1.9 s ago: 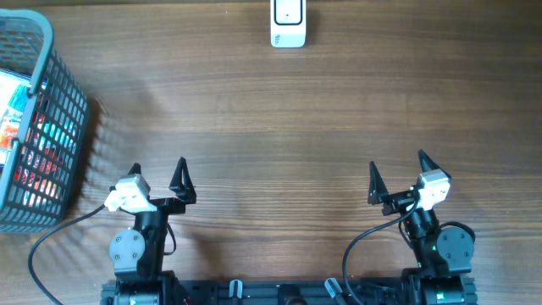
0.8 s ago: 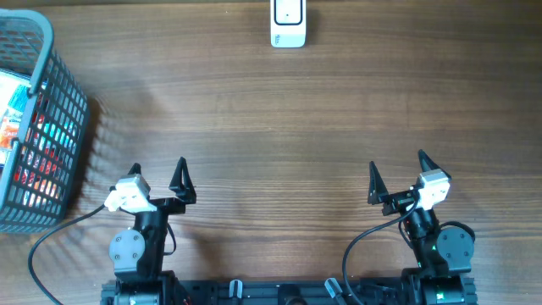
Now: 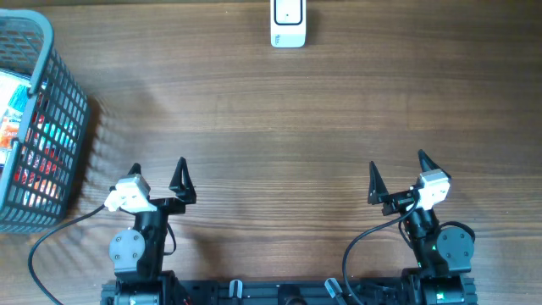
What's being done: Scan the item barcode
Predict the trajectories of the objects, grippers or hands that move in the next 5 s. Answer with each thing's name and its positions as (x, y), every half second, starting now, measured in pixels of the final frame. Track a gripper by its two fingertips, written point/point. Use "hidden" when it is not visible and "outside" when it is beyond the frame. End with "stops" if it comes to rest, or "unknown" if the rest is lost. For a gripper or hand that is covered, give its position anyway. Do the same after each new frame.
robot's left gripper: (140, 164)/(180, 159) (140, 164)/(180, 159) (140, 164)/(180, 159) (140, 164)/(180, 159) (140, 164)/(180, 159) (158, 162)/(195, 163) (163, 153)/(202, 165) (148, 116)/(194, 126) (61, 78)/(118, 55) outside outside

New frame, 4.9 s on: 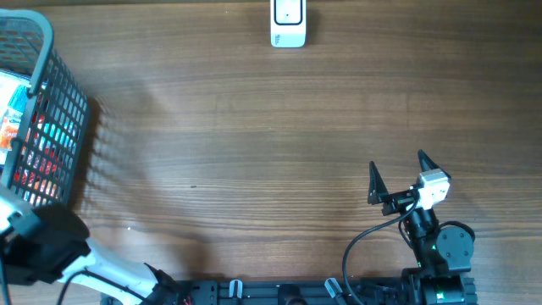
orange tissue pack: (8, 131) (8, 131) (8, 131) (8, 131) hidden hidden (2, 91) (18, 59) (71, 77) (117, 116) (117, 116)
robot's left gripper: outside outside outside/(2, 128) outside/(21, 128) (9, 151)/(18, 137) (18, 139)/(18, 139) outside (28, 65)/(28, 65) (80, 70)/(80, 70) (176, 97)/(194, 88) (121, 95)/(168, 77)

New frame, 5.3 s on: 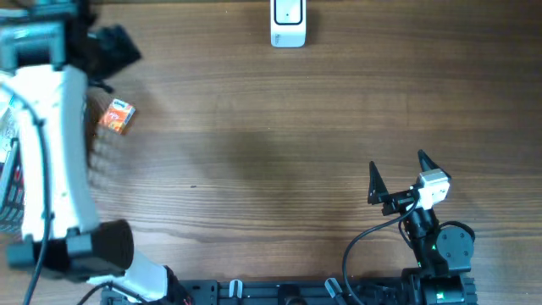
white bag with blue edges: (12, 115) (12, 115) (12, 115) (13, 113) (15, 111) (16, 111) (16, 110) (16, 110) (3, 50) (1, 21) (117, 56)
robot's left gripper: (79, 83)/(124, 56) outside outside outside outside/(7, 133) (11, 156)/(22, 118) (20, 151)/(27, 128) (23, 138)/(23, 138) outside outside (108, 70)/(108, 70)

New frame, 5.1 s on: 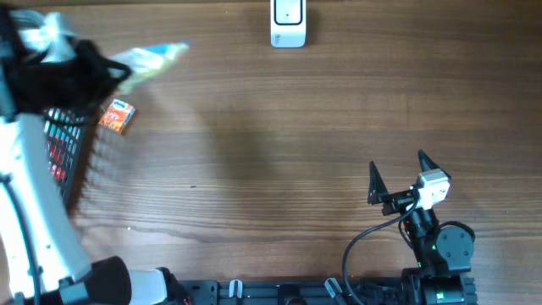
white bag with blue edges: (146, 66) (220, 97) (248, 93) stops
red snack bag: (36, 156) (36, 156) (36, 156) hidden (36, 156) (36, 156) (36, 156) (36, 156) (36, 156) (32, 146) (21, 129)
robot's left gripper: (133, 74)/(133, 73) (198, 107)/(198, 106) (160, 102)/(185, 89) (46, 67)/(87, 33) outside outside (15, 172)/(26, 138) (34, 178)/(47, 139) (36, 184)/(51, 146) (41, 165)/(42, 161) (38, 155)/(38, 155)

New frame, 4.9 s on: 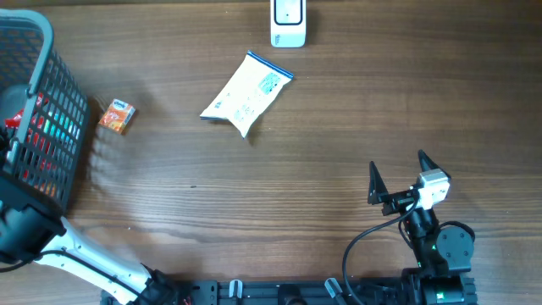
red snack bag: (27, 139) (8, 90) (58, 63) (192, 96) (209, 135) (204, 145) stops
robot's left gripper: (40, 159)/(40, 159) outside (77, 82)/(77, 82) (188, 122)/(188, 122) (185, 153)/(215, 134) (127, 109)/(162, 78) outside outside (7, 134)/(14, 90) (34, 132)/(41, 93) (50, 140)/(59, 104)

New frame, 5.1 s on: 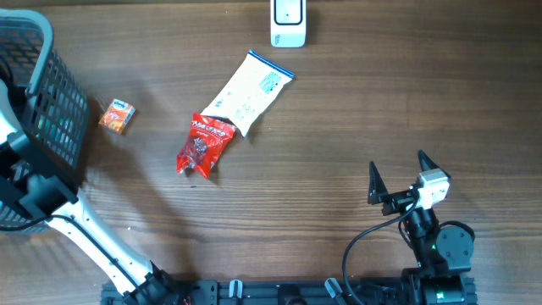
teal tissue pack: (55, 130) (55, 130) hidden hidden hidden (90, 72) (202, 103) (245, 146) (252, 181) stops
robot's left gripper: (48, 143)/(58, 107) (47, 146)/(57, 113) (56, 140)/(59, 131) (40, 136)/(40, 131) outside (89, 73)/(91, 66) (204, 98)/(212, 93) (229, 141)/(249, 135) (191, 125)/(232, 109) (58, 84)/(96, 42) outside

